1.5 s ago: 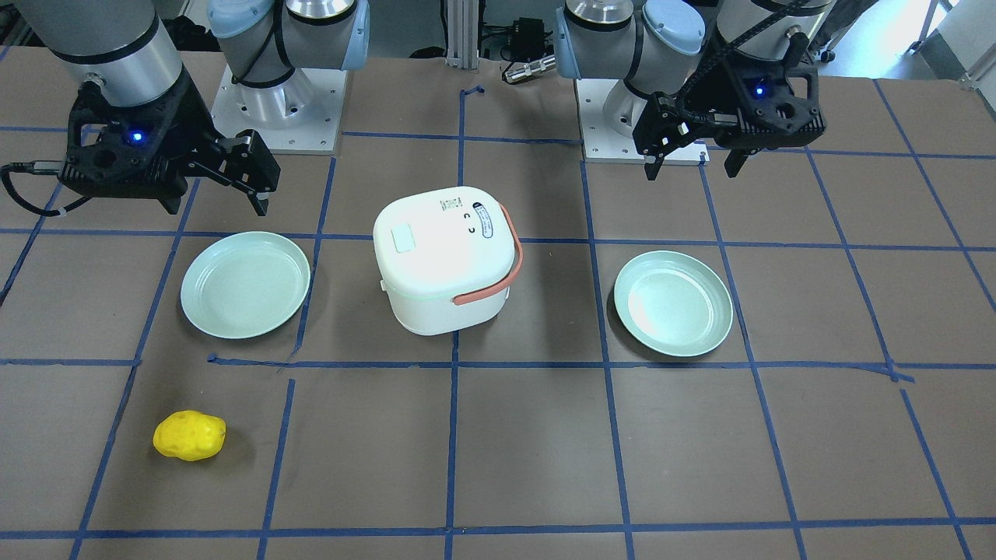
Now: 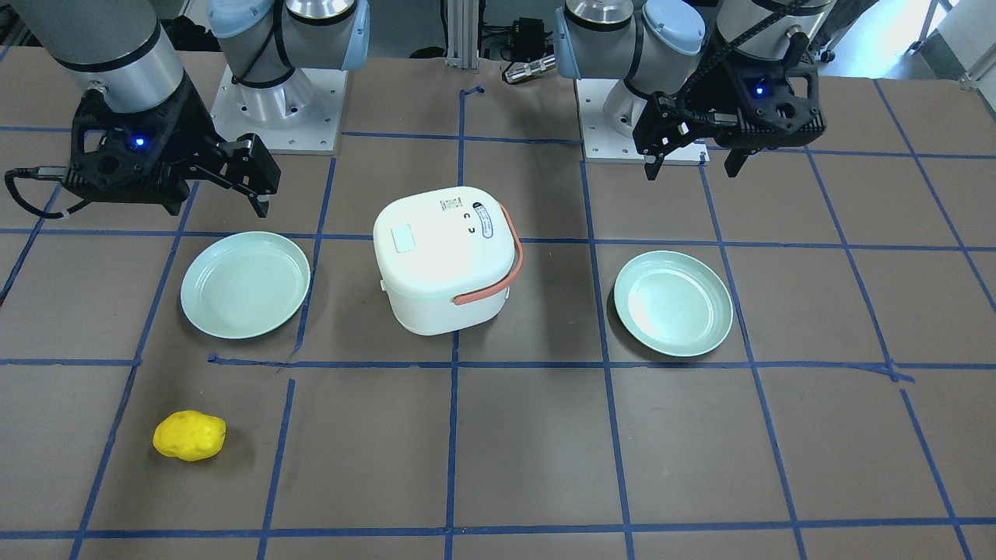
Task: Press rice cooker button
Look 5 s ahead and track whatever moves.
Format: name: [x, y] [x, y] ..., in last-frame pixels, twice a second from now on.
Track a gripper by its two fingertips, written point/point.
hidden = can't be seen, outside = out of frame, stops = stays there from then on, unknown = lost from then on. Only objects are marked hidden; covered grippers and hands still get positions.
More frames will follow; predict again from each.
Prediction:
robot's right gripper: [261, 211]/[180, 208] [261, 208]/[181, 205] [268, 205]/[203, 204] [277, 188]/[265, 188] [328, 179]/[328, 179] [371, 193]/[371, 193] [389, 222]/[389, 222] [397, 228]/[397, 228] [402, 233]/[402, 233] [404, 239]/[404, 239] [404, 241]/[404, 241]

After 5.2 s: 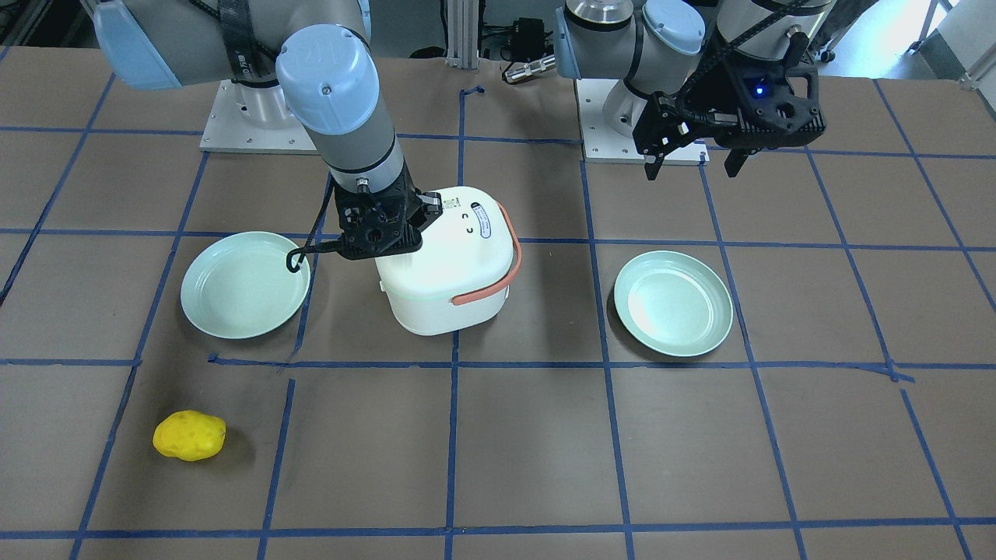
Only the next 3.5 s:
robot's right gripper: [404, 242]/[404, 242] [407, 223]/[407, 223] [391, 213]/[359, 214] [320, 227]/[242, 223] [263, 223]/[177, 220] [228, 218]/[143, 212] [241, 204]/[158, 199] [242, 204]/[160, 199]

